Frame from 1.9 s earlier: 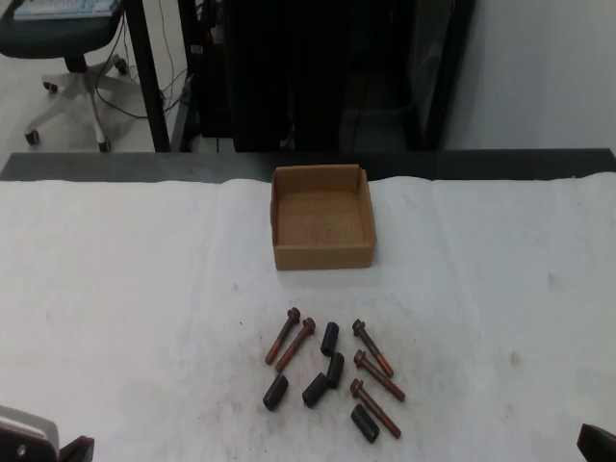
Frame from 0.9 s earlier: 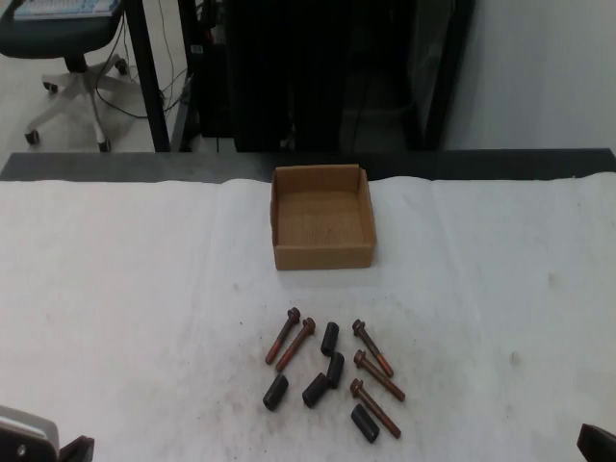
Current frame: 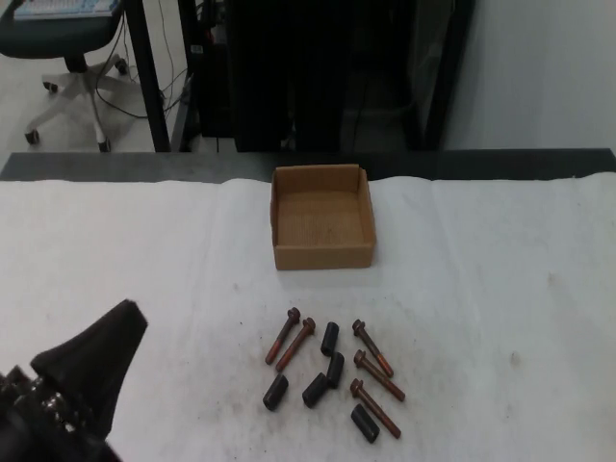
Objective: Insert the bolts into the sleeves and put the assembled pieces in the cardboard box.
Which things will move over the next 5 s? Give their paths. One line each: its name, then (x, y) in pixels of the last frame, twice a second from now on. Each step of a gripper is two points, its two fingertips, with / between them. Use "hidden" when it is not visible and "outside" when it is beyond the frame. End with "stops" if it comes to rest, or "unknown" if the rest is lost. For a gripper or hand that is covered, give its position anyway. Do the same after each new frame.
rusty bolt: (283, 336) (283, 336) (283, 336) (283, 336) (283, 336) (283, 336) (283, 336) (283, 336) (283, 336) (283, 327) (241, 204)
left gripper: (128, 303)/(142, 316) (190, 326)/(197, 339) (227, 303)/(232, 310) (258, 286)/(263, 293) (279, 335)/(288, 343) (270, 325)/(283, 333) (269, 324)/(284, 332) (272, 330)/(288, 338) (274, 336)/(287, 343) (277, 326)/(288, 332) (235, 201)/(245, 208)
right gripper: outside (612, 211)/(607, 223) (516, 250)/(514, 265) (442, 290)/(441, 305) (427, 296)/(426, 312) stops

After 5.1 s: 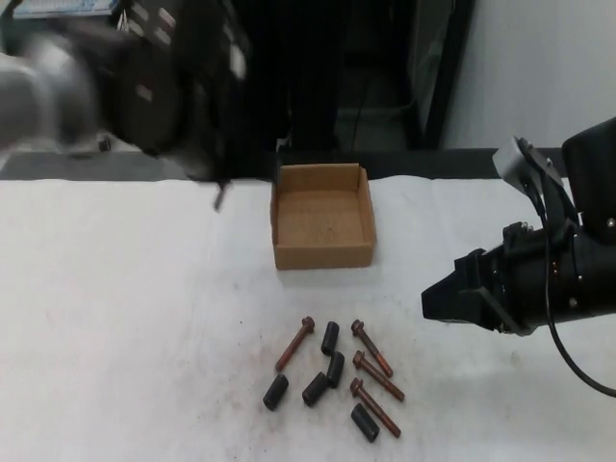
rusty bolt: (231, 174) (216, 275) (203, 264) (183, 235) (189, 229) (187, 228) (185, 232) (183, 236) stops
left gripper: (224, 170)/(234, 177) (228, 242)/(232, 255) (212, 232)/(217, 246) (192, 205)/(197, 219) (198, 196)/(204, 212) (196, 196)/(202, 212) (194, 201)/(199, 216) (191, 206)/(197, 221) stops
right gripper: (424, 295)/(424, 312) (372, 287)/(372, 303) (358, 284)/(362, 300) (345, 299)/(350, 312) (339, 304)/(346, 316) (331, 317)/(344, 326) (335, 327)/(337, 337) (339, 337)/(329, 348) (350, 354)/(335, 366) (367, 376)/(349, 389) (379, 398)/(359, 413)

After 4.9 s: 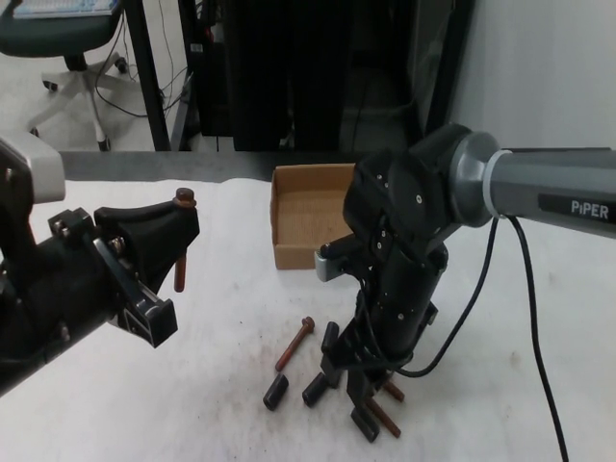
rusty bolt: (182, 240) (182, 240) (182, 240) (183, 250) (183, 253) (183, 254) (186, 240) (193, 205) (193, 135) (250, 41) (298, 74)
black sleeve: (365, 423) (365, 423) (365, 423) (365, 423) (365, 423) (364, 423) (356, 404) (340, 353) (319, 222) (296, 202) (302, 172)
left gripper: (191, 210)/(196, 224) (191, 210)/(196, 224) (191, 210)/(196, 224) (192, 220)/(197, 235) (192, 223)/(197, 238) (192, 224)/(197, 239) (194, 209)/(199, 224) (197, 170)/(204, 186) (195, 94)/(207, 110) (250, 2)/(262, 15) (304, 40)/(317, 60)
right gripper: (377, 390)/(357, 404) (386, 428)/(368, 446) (375, 420)/(356, 435) (383, 430)/(366, 448) (382, 431)/(365, 448) (376, 429)/(361, 446) (363, 404)/(351, 422) (343, 347)/(336, 365) (319, 216)/(319, 238) (295, 193)/(291, 214) (302, 164)/(295, 187)

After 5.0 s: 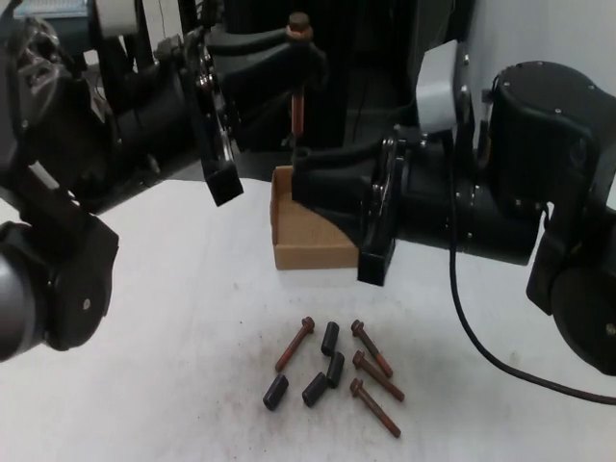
rusty bolt: (298, 74) (300, 66) (302, 58) (300, 56) (302, 63) (300, 79) (300, 89) (317, 101) (333, 144) (353, 121) (321, 187)
black sleeve: (302, 172) (305, 164) (308, 155) (306, 148) (304, 148) (300, 152) (299, 141) (316, 125) (331, 138) (352, 108) (320, 177)
left gripper: (304, 40)/(317, 60) (306, 30)/(319, 50) (308, 20)/(322, 40) (305, 18)/(320, 38) (306, 27)/(321, 45) (304, 42)/(319, 61) (304, 53)/(320, 71) (293, 40)/(317, 65) (230, 7)/(260, 17) (169, 15)/(199, 24) (171, 104)/(194, 111)
right gripper: (302, 164)/(295, 187) (306, 155)/(298, 178) (309, 146)/(300, 170) (307, 139)/(297, 163) (305, 139)/(296, 163) (301, 143)/(293, 167) (300, 132)/(291, 156) (317, 116)/(308, 141) (330, 128)/(322, 149) (350, 101)/(344, 115) (321, 172)/(315, 183)

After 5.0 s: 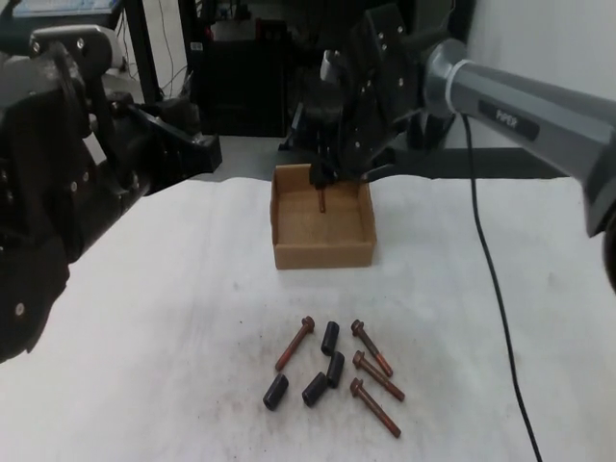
rusty bolt: (321, 187) (310, 215) (306, 226) stops
black sleeve: (320, 177) (309, 209) (304, 221) stops
left gripper: (171, 104)/(194, 111) (171, 104)/(194, 111) (188, 170)/(206, 178) (215, 305)/(226, 317) (216, 338)/(227, 346) stops
right gripper: (321, 172)/(315, 183) (327, 175)/(318, 186) (369, 186)/(359, 199) (423, 259)/(417, 275) (382, 380)/(373, 394) (387, 387)/(375, 401) (389, 395)/(374, 409) (388, 397)/(372, 412) (381, 391)/(365, 404) (378, 392)/(363, 405) (375, 394)/(361, 407)

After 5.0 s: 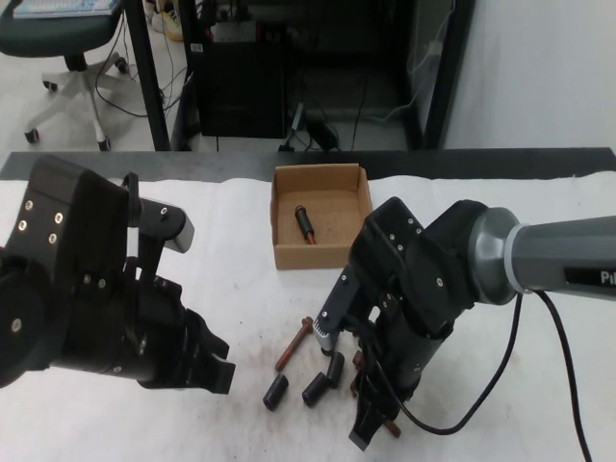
rusty bolt: (375, 408) (374, 405) (381, 280) (472, 228) (478, 229) (483, 229) (484, 231) (484, 231) (449, 189) hidden hidden
black sleeve: (275, 392) (275, 392) (275, 392) (275, 392) (275, 392) (275, 392) (275, 392) (270, 389) (260, 195) (274, 213) (286, 263)
left gripper: (215, 341)/(226, 351) (215, 341)/(226, 351) (226, 385)/(240, 399) (256, 413)/(278, 425) (261, 400)/(283, 413) (264, 389)/(286, 403) (261, 391)/(281, 406) (257, 390)/(274, 402) (254, 194)/(270, 208) (267, 209)/(285, 229) (277, 257)/(296, 280)
right gripper: (375, 394)/(361, 407) (371, 393)/(362, 403) (373, 256)/(370, 271) (456, 198)/(456, 218) (463, 199)/(463, 218) (468, 200)/(468, 219) (469, 201)/(469, 220) (469, 201)/(469, 220) (439, 157)/(437, 175) outside outside

